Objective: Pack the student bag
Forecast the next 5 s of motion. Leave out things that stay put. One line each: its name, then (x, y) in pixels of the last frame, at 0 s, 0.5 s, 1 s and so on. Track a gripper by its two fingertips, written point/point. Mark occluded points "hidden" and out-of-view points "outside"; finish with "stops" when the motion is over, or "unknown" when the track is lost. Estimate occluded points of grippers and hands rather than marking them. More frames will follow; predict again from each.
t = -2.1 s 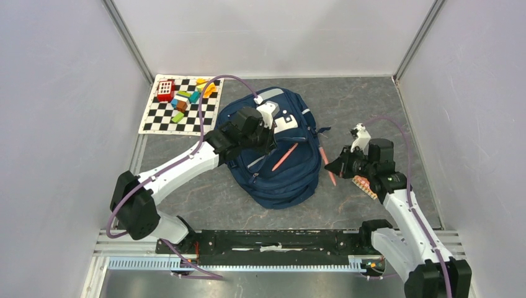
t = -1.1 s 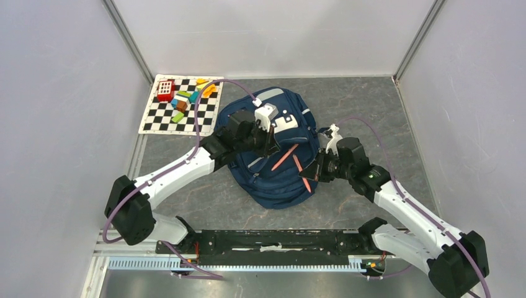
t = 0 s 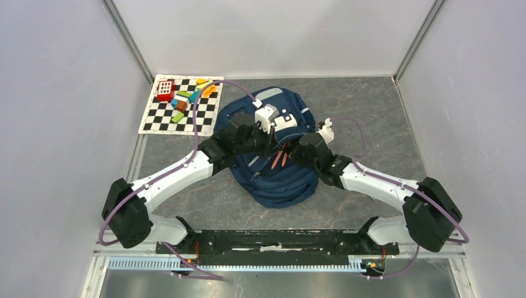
small orange patterned notebook: hidden hidden hidden hidden (364, 181) (360, 176) (352, 168) stops
robot's right gripper: (287, 149)/(287, 149) (281, 143)/(288, 147) (287, 159)/(300, 162) (338, 163)/(360, 171) (367, 182)/(388, 196) (355, 176)/(373, 189) (337, 175)/(353, 184) (345, 173)/(368, 176) (344, 174)/(366, 170) (343, 172)/(364, 168) (341, 168)/(361, 165)

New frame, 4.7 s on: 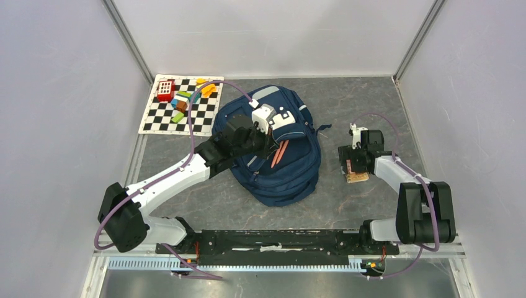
small orange patterned notebook: (356, 171) (353, 168) (349, 170) (340, 176) (317, 169) (297, 164) (292, 161) (287, 159) (287, 159) (282, 157) (280, 154)
robot's right gripper: (343, 170)/(364, 167) (341, 166)/(361, 164) (340, 165)/(357, 163) (333, 179)/(350, 174) (304, 170)/(320, 161) (284, 162)/(301, 153) (281, 160)/(302, 149) (294, 166)/(312, 160) (291, 173)/(303, 171) (284, 164)/(293, 163) (277, 155)/(285, 154)

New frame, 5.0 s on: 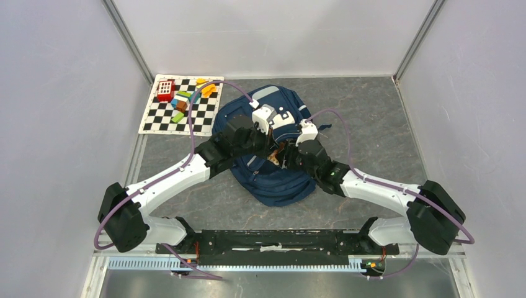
robot's left gripper: (278, 145)/(279, 145) (279, 146)/(279, 146) (271, 138)/(288, 149) (236, 161)/(253, 158) (238, 162)/(249, 157) (240, 162)/(249, 157) (244, 158)/(248, 157) (246, 157)/(248, 157) (248, 157)/(250, 157) (244, 157)/(252, 154) (250, 182)/(266, 178)
robot's right gripper: (277, 154)/(285, 154) (283, 151)/(301, 149) (304, 161)/(326, 157) (281, 172)/(298, 165) (259, 193)/(272, 189) (245, 185)/(264, 182) (250, 176)/(264, 176) (262, 176)/(262, 176) (277, 180)/(277, 180) (290, 180)/(290, 180) (286, 181)/(286, 181)

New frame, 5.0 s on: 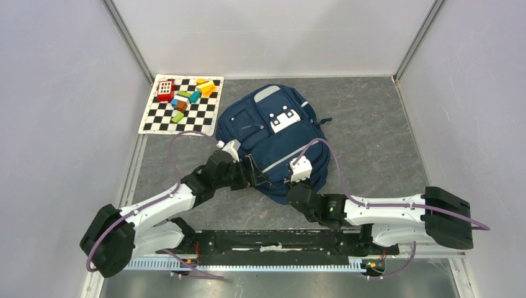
navy blue backpack: (274, 142) (274, 142) (271, 142) (263, 144) (258, 146) (257, 146) (256, 147) (255, 148) (251, 151) (245, 151) (246, 152)
robot's left gripper: (251, 182)/(267, 178) (265, 177)/(270, 174) (261, 173)/(262, 172) (240, 174)/(243, 173) (238, 149)/(258, 156) (278, 158)/(290, 179) (289, 164)/(289, 165) (286, 166)/(286, 166) (274, 173)/(274, 173) (267, 170)/(271, 177) (247, 156)/(265, 172)
robot's right gripper: (286, 181)/(286, 181) (284, 182)/(284, 182) (302, 171)/(302, 171) (303, 160)/(303, 160) (304, 159)/(304, 159) (305, 160)/(305, 160) (306, 161)/(306, 161) (307, 155)/(307, 155) (294, 152)/(294, 152) (288, 149)/(293, 145) (313, 140)/(335, 131)

